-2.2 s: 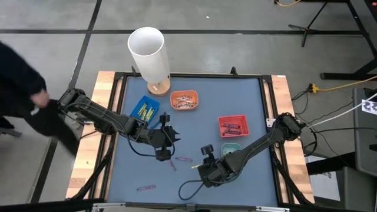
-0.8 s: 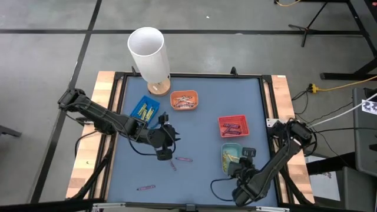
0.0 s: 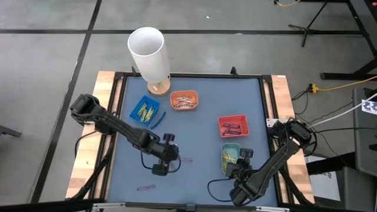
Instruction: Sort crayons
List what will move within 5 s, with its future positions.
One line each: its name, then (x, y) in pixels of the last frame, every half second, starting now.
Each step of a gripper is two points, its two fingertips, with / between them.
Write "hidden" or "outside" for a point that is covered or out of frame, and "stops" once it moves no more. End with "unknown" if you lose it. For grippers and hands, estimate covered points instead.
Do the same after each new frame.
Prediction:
purple crayon: (173, 165) (173, 165) (173, 165) hidden hidden hidden hidden (206, 150) (218, 135) (229, 126) (231, 126)
robot's left gripper: (175, 157)/(175, 160) (169, 156)/(168, 159) (170, 158)/(169, 161) (171, 162)/(169, 164) (171, 162)/(169, 165) (171, 162)/(170, 164) (171, 163)/(171, 163) (187, 162)/(187, 162) (218, 132)/(218, 132) (228, 125)/(228, 125) (229, 123)/(229, 125)
robot's right gripper: (238, 161)/(238, 160) (237, 163)/(238, 159) (237, 164)/(238, 158) (237, 164)/(238, 158) (237, 164)/(238, 158) (237, 164)/(238, 159) (240, 159)/(241, 154) (238, 145)/(239, 139) (246, 129)/(248, 124) (244, 124)/(246, 118) (242, 126)/(244, 120)

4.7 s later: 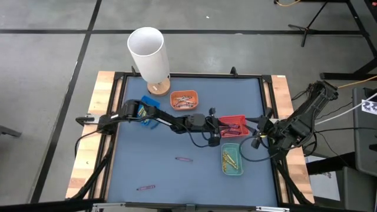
robot's left gripper: (230, 126)/(230, 127) (228, 121)/(229, 124) (228, 124)/(229, 128) (224, 136)/(224, 140) (195, 158)/(194, 163) (177, 175)/(177, 180) stops
robot's right gripper: (243, 125)/(245, 119) (241, 126)/(243, 120) (238, 130)/(240, 124) (231, 138)/(233, 132) (209, 149)/(209, 142) (193, 155)/(192, 149) (185, 162)/(184, 156) (184, 161)/(183, 155) (186, 160)/(186, 155) stops

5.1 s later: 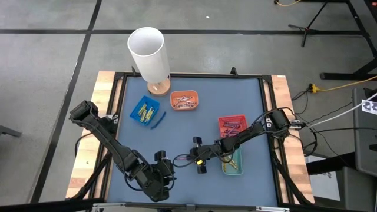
purple crayon: (184, 159) (188, 157) (205, 144) (230, 131) stops
robot's left gripper: (176, 174)/(176, 179) (176, 174)/(176, 179) (176, 175)/(176, 179) (176, 175)/(176, 179) (169, 180)/(169, 185) (148, 187)/(149, 191) (137, 188)/(138, 192) (142, 188)/(143, 192) (144, 188)/(145, 193) stops
robot's right gripper: (187, 158)/(187, 157) (190, 156)/(190, 154) (208, 143)/(207, 141) (232, 127)/(232, 126) (235, 126)/(235, 124) (235, 126)/(235, 124) (236, 128)/(235, 122) (235, 129)/(235, 122) (236, 132)/(235, 125) stops

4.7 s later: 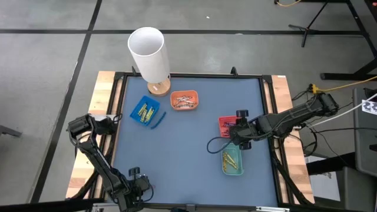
purple crayon: hidden hidden hidden (215, 139) (223, 133) (231, 127) stops
robot's left gripper: (145, 189)/(145, 190) (148, 188)/(148, 188) (177, 168)/(177, 168) (217, 134)/(217, 135) (231, 123)/(231, 123) (234, 121)/(234, 123) (234, 119)/(235, 123) (236, 116)/(236, 116) (208, 100)/(208, 100) (166, 100)/(166, 100) (151, 108)/(151, 108)
robot's right gripper: (235, 132)/(235, 125) (235, 132)/(234, 125) (236, 131)/(236, 125) (242, 122)/(243, 115) (247, 112)/(248, 104) (248, 112)/(249, 105) (248, 112)/(249, 105) (241, 108)/(241, 108) (242, 107)/(242, 107) (249, 106)/(249, 106) (247, 117)/(247, 117)

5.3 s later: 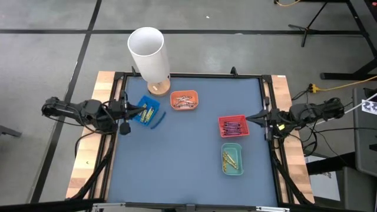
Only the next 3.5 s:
robot's right gripper: (245, 119)/(245, 119) (241, 125)/(241, 125) (238, 122)/(238, 122) (236, 116)/(236, 115) (236, 112)/(236, 112) stops

